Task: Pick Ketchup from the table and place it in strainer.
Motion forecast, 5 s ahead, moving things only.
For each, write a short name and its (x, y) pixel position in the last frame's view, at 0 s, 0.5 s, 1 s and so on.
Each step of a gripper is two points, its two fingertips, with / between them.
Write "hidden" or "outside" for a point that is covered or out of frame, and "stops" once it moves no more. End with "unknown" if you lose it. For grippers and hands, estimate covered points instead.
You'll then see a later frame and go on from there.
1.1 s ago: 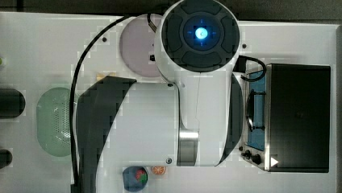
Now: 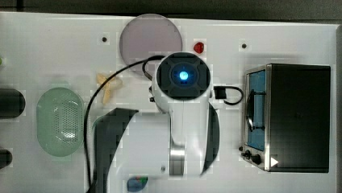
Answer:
red ketchup bottle: hidden (168, 107) (168, 107) (168, 107) (171, 106) (174, 105) (170, 105) (151, 106) (109, 111) (76, 116) (56, 119)
gripper: (187, 118)/(163, 98) (190, 111)/(164, 107) (188, 103)/(163, 105) (184, 113)/(161, 116) (181, 117)/(164, 119) (182, 114)/(167, 116) (185, 118)/(166, 120) (161, 115)/(138, 118) (116, 121)/(94, 124) (70, 129)/(50, 130) (56, 136)/(36, 135)

